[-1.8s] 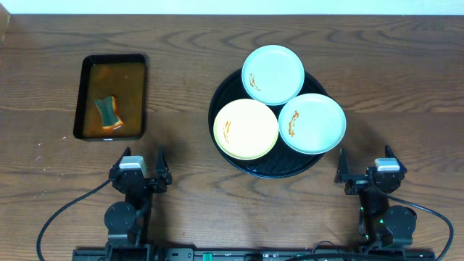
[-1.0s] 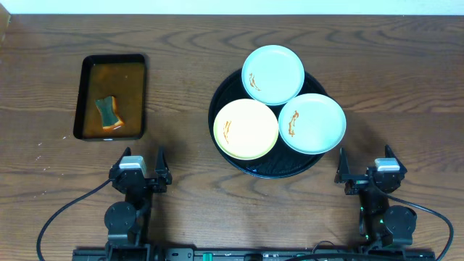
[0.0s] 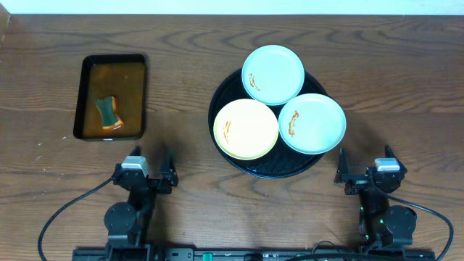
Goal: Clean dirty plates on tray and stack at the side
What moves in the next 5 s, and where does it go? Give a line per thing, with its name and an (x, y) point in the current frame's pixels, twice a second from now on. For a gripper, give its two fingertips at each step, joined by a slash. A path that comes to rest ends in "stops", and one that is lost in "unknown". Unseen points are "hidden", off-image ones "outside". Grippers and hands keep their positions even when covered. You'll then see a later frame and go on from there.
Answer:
green and orange sponge: (109, 113) (109, 113) (109, 113) (109, 113) (109, 113) (108, 106) (103, 88) (88, 56) (84, 40) (93, 50) (103, 61)
robot's left gripper: (141, 147)/(170, 148) (162, 143)/(184, 152) (98, 110)/(130, 101) (94, 98)/(119, 87) (96, 115)/(118, 105) (106, 114)/(114, 110) (87, 69)/(93, 66) (97, 72)/(98, 71) (57, 15)/(59, 14) (104, 68)/(105, 68) outside

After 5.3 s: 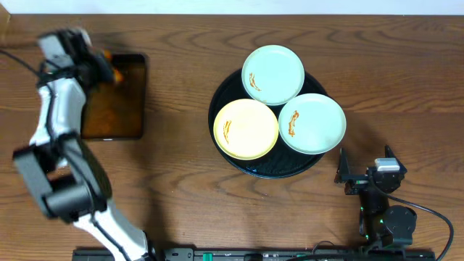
green and orange sponge: (109, 67) (107, 69) (106, 71) (71, 28) (64, 20) (99, 47) (152, 66) (201, 89) (232, 109) (239, 113) (239, 114)
robot's left gripper: (108, 70)/(109, 69) (70, 14)/(72, 13) (103, 67)/(104, 66) (97, 73)/(99, 73) (54, 18)/(56, 18) (63, 21)/(65, 21) (140, 61)/(141, 60) (206, 90)/(207, 89) (230, 110)/(232, 110) (240, 112)/(242, 112) (239, 112)/(241, 111)
robot's right gripper: (342, 149)/(383, 146) (342, 149)/(383, 146) (342, 149)/(383, 146) (342, 149)/(383, 146) (342, 149)/(383, 146) (341, 146)/(384, 142) (319, 153)/(358, 123) (296, 83)/(312, 85) (279, 102)/(294, 105) (266, 101)/(278, 101) (266, 114)/(272, 114)

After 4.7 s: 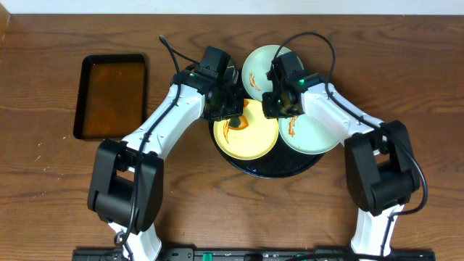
green and orange sponge: (239, 114) (239, 114) (251, 120) (248, 118) (247, 117) (247, 116) (247, 116) (247, 116) (247, 117) (246, 118) (232, 113)
yellow plate: (246, 129) (246, 129) (242, 122) stops
pale green plate: (273, 75) (273, 75) (283, 69) stops
robot's left gripper: (240, 112)/(241, 111) (240, 110)/(241, 110) (251, 119)/(253, 119) (244, 116)/(248, 115) (241, 115)/(251, 113) (238, 109)/(251, 107) (238, 112)/(251, 110) (241, 118)/(252, 116) (242, 117)/(250, 116) (244, 118)/(246, 118) (224, 115)/(226, 115)

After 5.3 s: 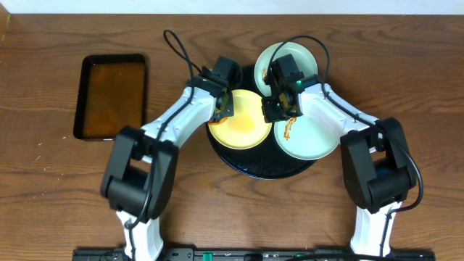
green and orange sponge: (220, 108) (227, 109) (231, 108) (222, 101) (227, 117) (217, 123) (192, 111) (142, 103) (129, 102) stops
yellow plate: (240, 120) (240, 120) (240, 120) (237, 122) (237, 123) (234, 123) (230, 126) (219, 134) (220, 134) (227, 129) (230, 126)
pale green plate: (286, 72) (286, 72) (285, 72) (284, 72) (283, 73) (279, 76) stops
pale green plate: (307, 129) (307, 129) (307, 129) (303, 131) (303, 131) (298, 135) stops
round black tray: (268, 121) (268, 121) (268, 121) (264, 121) (263, 121) (259, 123) stops
robot's left gripper: (213, 108)/(215, 108) (234, 102)/(235, 102) (224, 111)/(225, 111) (203, 96)/(205, 96) (231, 122)/(232, 121) (201, 127)/(203, 127) (187, 101)/(188, 101) (127, 95)/(128, 94) (126, 99)/(127, 98) stops
robot's right gripper: (270, 115)/(270, 115) (270, 114)/(270, 114) (270, 114)/(270, 114) (267, 115)/(267, 115) (267, 115)/(267, 115) (263, 116)/(263, 116) (265, 117)/(265, 117) (251, 117)/(251, 117) (252, 119)/(252, 119) (259, 119)/(261, 118) (257, 119)/(260, 119)

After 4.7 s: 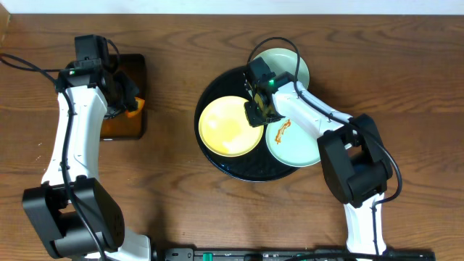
yellow plate: (231, 126) (230, 126) (232, 117) (234, 92) (238, 84) (258, 100) (270, 109) (270, 109) (268, 109) (269, 91) (291, 77)
robot's right gripper: (254, 120)/(264, 118) (257, 118)/(257, 118) (260, 102)/(260, 102) (257, 74)/(257, 74) (243, 64)/(243, 64) (287, 77)/(287, 77) (338, 82)/(350, 87) (287, 101)/(311, 100) (284, 106)/(297, 105) (288, 96)/(288, 96) (336, 73)/(336, 73)

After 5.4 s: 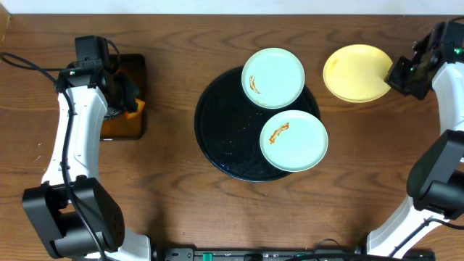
green and orange sponge: (130, 102) (130, 102) (130, 102) (130, 102) (135, 101) (139, 100) (139, 100) (141, 100) (151, 100) (192, 101) (213, 107)
yellow plate: (358, 73) (351, 90) stops
pale green plate: (273, 78) (273, 78) (273, 78) (262, 82) (236, 100) (230, 115) (231, 117) (229, 117) (227, 116) (227, 109) (227, 109)
pale green plate: (294, 141) (294, 141) (294, 141) (294, 141) (294, 141) (294, 141) (294, 141) (292, 142) (287, 147) (273, 157) (273, 157)
robot's left gripper: (126, 100)/(127, 99) (126, 100)/(127, 99) (126, 100)/(127, 99) (126, 100)/(127, 99) (129, 99)/(131, 98) (136, 98)/(138, 97) (136, 97)/(137, 97) (137, 99)/(138, 98) (147, 98)/(149, 97) (191, 98)/(192, 98) (219, 106)/(221, 105)
robot's right gripper: (389, 83)/(391, 83) (340, 74)/(362, 84) (284, 81)/(308, 87) (287, 90)/(292, 92) (260, 102)/(262, 102) (244, 97)/(267, 95) (234, 91)/(252, 76) (244, 99)/(247, 96) (254, 106)/(254, 106) (257, 110)/(257, 110) (257, 110)/(257, 110)

